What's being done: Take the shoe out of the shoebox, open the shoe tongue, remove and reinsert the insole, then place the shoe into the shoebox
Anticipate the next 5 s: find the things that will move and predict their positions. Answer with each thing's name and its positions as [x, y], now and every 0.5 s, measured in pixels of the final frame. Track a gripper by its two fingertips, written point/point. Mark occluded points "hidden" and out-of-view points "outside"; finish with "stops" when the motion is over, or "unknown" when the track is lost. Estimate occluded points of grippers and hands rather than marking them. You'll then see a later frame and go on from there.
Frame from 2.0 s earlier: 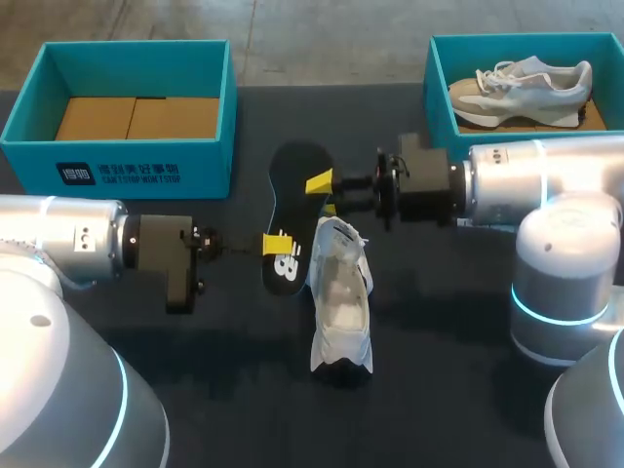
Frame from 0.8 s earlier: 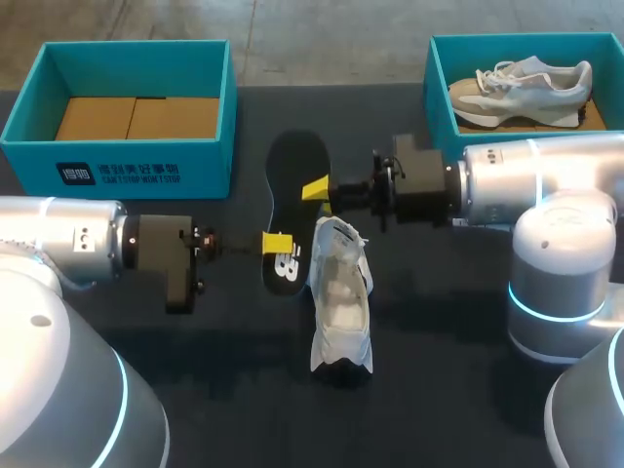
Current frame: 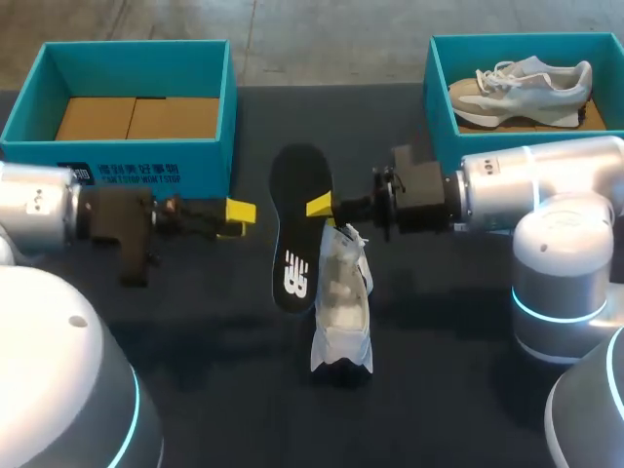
black insole: [299, 224] [297, 232] [295, 239] [295, 243] [300, 250] [301, 256] stops
robot's left gripper: [253, 213]/[243, 228] [225, 167]/[201, 195] [226, 151]/[189, 177] [227, 150]/[188, 177] [243, 142]/[196, 170] [268, 132]/[215, 156] [292, 137]/[233, 151] [309, 145]/[248, 148] [317, 144]/[255, 146] [296, 138]/[238, 147] [278, 145]/[230, 161]
robot's right gripper: [307, 212]/[307, 214] [303, 222]/[304, 223] [301, 230]/[302, 231] [301, 232]/[301, 233] [309, 238]/[309, 239] [308, 244]/[309, 245] stops

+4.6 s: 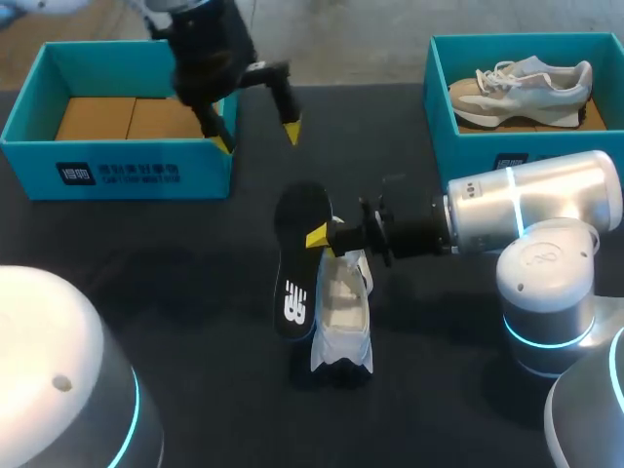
black insole: [300, 257] [300, 257] [300, 257] [300, 257] [300, 257] [298, 252] [294, 241] [294, 239] stops
robot's left gripper: [290, 140]/[233, 151] [277, 144]/[232, 163] [273, 144]/[237, 170] [270, 148]/[237, 176] [258, 164]/[235, 195] [253, 184]/[242, 213] [256, 186]/[254, 217] [273, 183]/[271, 213] [274, 180]/[275, 215] [281, 182]/[283, 215] [283, 188]/[284, 213]
robot's right gripper: [307, 244]/[307, 245] [307, 244]/[307, 245] [307, 244]/[307, 245] [307, 244]/[307, 245] [307, 244]/[307, 245] [305, 239]/[305, 240] [303, 227]/[303, 228] [302, 227]/[302, 228] stops

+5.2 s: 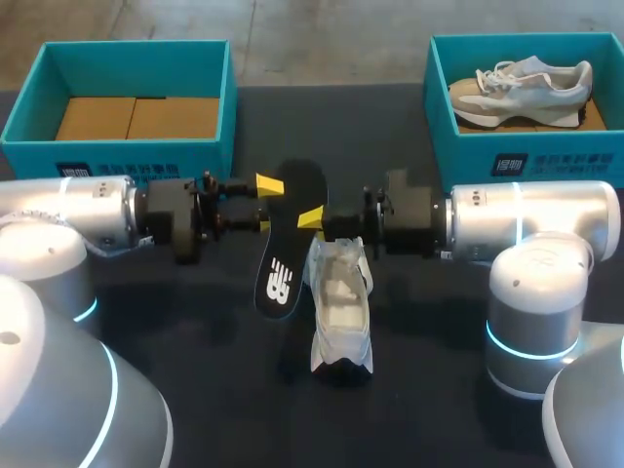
black insole: [292, 236] [292, 236] [292, 236] [291, 236] [290, 238] [289, 239] [286, 244] [276, 264] [271, 292] [282, 313] [297, 331]
robot's left gripper: [283, 189]/[283, 213] [284, 198]/[284, 215] [294, 198]/[293, 211] [297, 203]/[297, 207] [299, 204]/[299, 207] [298, 205]/[298, 207] [293, 210]/[293, 212] [284, 227]/[283, 229] [285, 259]/[284, 262] [299, 280]/[298, 283] [315, 297]/[314, 300]
robot's right gripper: [299, 224]/[299, 225] [299, 224]/[299, 225] [299, 224]/[299, 225] [299, 224]/[299, 225] [299, 223]/[300, 226] [300, 209]/[308, 242] [314, 216]/[325, 257] [338, 240]/[352, 282] [361, 266]/[379, 302] [389, 282]/[409, 306] [407, 309]/[425, 324]

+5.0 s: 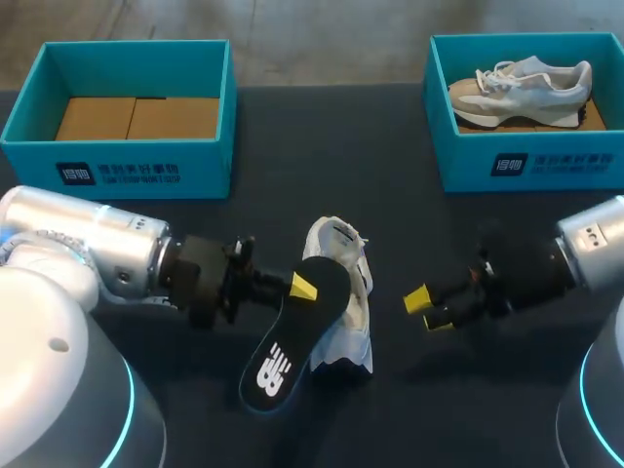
black insole: [297, 331] [302, 334] [301, 337] [304, 337] [306, 339] [308, 342] [310, 344] [312, 344] stops
robot's left gripper: [315, 297]/[314, 300] [319, 299]/[318, 302] [319, 305]/[318, 308] [323, 307]/[322, 310] [324, 310]/[323, 314] [325, 312]/[324, 315] [326, 317]/[325, 321] [330, 318]/[329, 321] stops
robot's right gripper: [407, 309]/[425, 324] [409, 312]/[427, 327] [417, 335]/[431, 324] [410, 351]/[430, 334] [412, 362]/[432, 337] [398, 368]/[423, 340] [384, 372]/[411, 342] [377, 375]/[407, 344] [376, 375]/[406, 344] [369, 369]/[399, 337] [370, 366]/[399, 334]

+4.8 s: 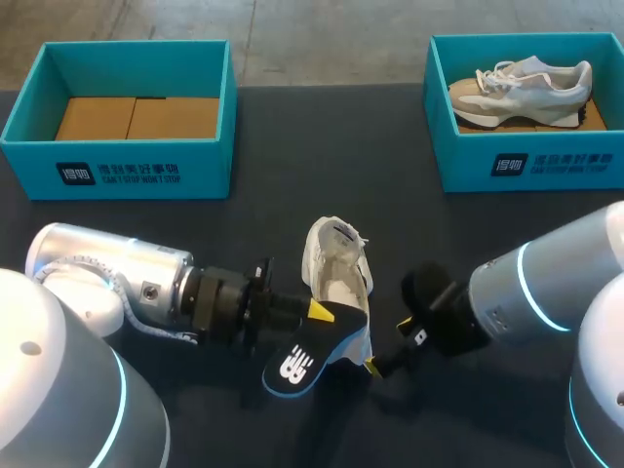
black insole: [316, 344] [316, 342] [316, 341] [319, 336] [324, 335] [329, 333] [332, 330] [333, 328] [337, 321] stops
robot's left gripper: [333, 321]/[332, 324] [331, 321]/[331, 324] [331, 322]/[330, 326] [333, 318]/[332, 322] [337, 319]/[337, 323] [341, 317]/[340, 321] [342, 314]/[342, 317] [343, 313]/[343, 316] stops

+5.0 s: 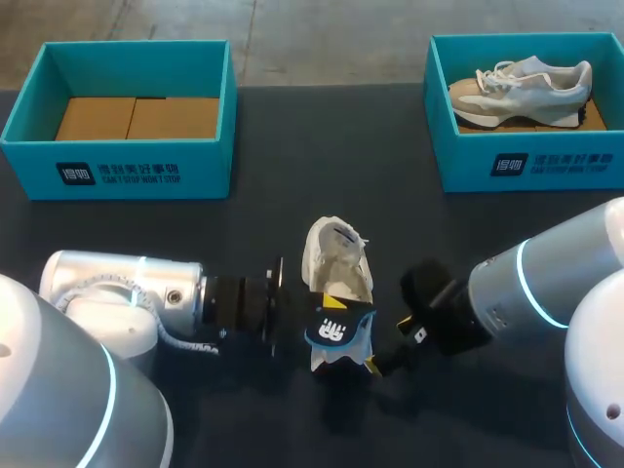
black insole: [339, 321] [340, 317] [341, 313] [341, 312] [340, 317] [341, 321] [342, 321] [342, 320] [343, 316] [344, 312] [344, 308]
robot's left gripper: [345, 310]/[344, 313] [344, 308]/[343, 311] [343, 306]/[343, 309] [343, 306]/[342, 309] [341, 303]/[340, 311] [343, 299]/[342, 314] [343, 300]/[341, 314] [345, 299]/[343, 315] [351, 301]/[349, 318] [358, 300]/[356, 318] [360, 307]/[359, 311]

